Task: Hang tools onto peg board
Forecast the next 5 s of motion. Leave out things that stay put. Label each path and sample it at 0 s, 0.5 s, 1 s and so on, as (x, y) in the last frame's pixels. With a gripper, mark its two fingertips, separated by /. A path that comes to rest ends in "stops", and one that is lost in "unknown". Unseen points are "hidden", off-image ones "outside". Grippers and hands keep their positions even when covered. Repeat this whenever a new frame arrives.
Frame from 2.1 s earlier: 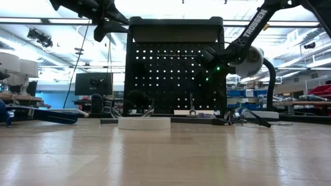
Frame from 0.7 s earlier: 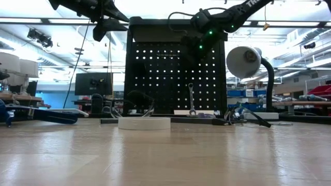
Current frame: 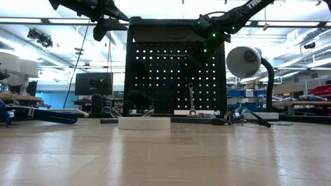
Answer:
robot's right gripper: (183, 76)/(186, 74) (180, 77)/(183, 75) (182, 79)/(185, 78) (184, 82)/(185, 78) (186, 87)/(187, 82) (192, 90)/(192, 85) (201, 91)/(199, 86) (180, 88)/(184, 88) (184, 96)/(189, 97) (188, 95)/(198, 96) (184, 99)/(194, 100)

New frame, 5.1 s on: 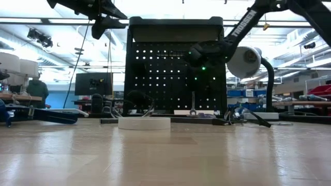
silver combination wrench: (193, 99) (193, 99) (191, 99) (195, 94) (198, 89) (200, 85) (200, 84) (200, 84) (201, 83) (194, 93) (189, 101)
robot's right gripper: (184, 101)/(194, 101) (186, 101)/(193, 101) (188, 101)/(190, 101) (188, 98)/(190, 98) (189, 94)/(190, 94) (194, 83)/(195, 83) (193, 83)/(194, 84) (192, 83)/(193, 83) (194, 82)/(195, 82) (196, 82)/(197, 82) (184, 78)/(184, 78)

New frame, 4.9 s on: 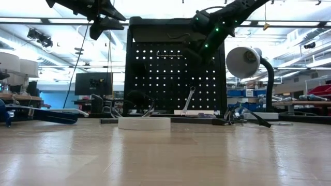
silver combination wrench: (188, 101) (193, 102) (196, 102) (194, 102) (194, 102) (194, 102) (194, 102) (193, 101) (190, 99) (202, 98) (235, 98)
robot's right gripper: (185, 77)/(185, 77) (182, 86)/(184, 87) (190, 99)/(197, 100) (192, 102)/(200, 102) (187, 106)/(195, 106) (190, 109)/(197, 109) (194, 109)/(195, 109) (190, 105)/(191, 105) (185, 105)/(185, 106) (176, 98)/(177, 98) (207, 95)/(208, 95)

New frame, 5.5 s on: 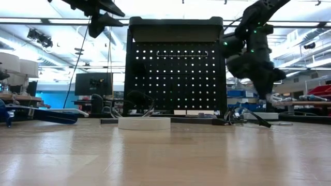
silver combination wrench: (268, 98) (282, 111) (292, 122) (282, 121) (288, 123) stops
robot's left gripper: (124, 26)/(125, 17) (118, 25)/(120, 17) (116, 25)/(116, 16) (98, 7)/outside (94, 24)/(93, 13) (101, 35)/(100, 24) (103, 49)/(101, 39) (96, 66)/(96, 57) (94, 84)/(94, 76) (95, 81)/(95, 72) (93, 58)/(91, 49)
robot's right gripper: (260, 98)/(261, 98) (285, 118)/(286, 118) (226, 65)/(228, 68) (207, 29)/(207, 29) (230, 58)/(230, 60) (231, 61)/(231, 62) (230, 55)/(230, 57) (239, 64)/(238, 65) (239, 61)/(238, 63) (249, 19)/(248, 21) (258, 16)/(257, 18)

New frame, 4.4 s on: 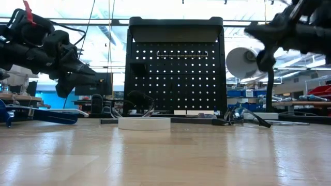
robot's left gripper: (95, 82)/(95, 73) (94, 62)/(92, 53) (92, 55)/(90, 45) (92, 56)/(90, 46) (89, 52)/(84, 41) stops
robot's right gripper: (244, 32)/(243, 33) (259, 9)/(258, 11) (259, 52)/(258, 53) (257, 43)/(257, 45) stops

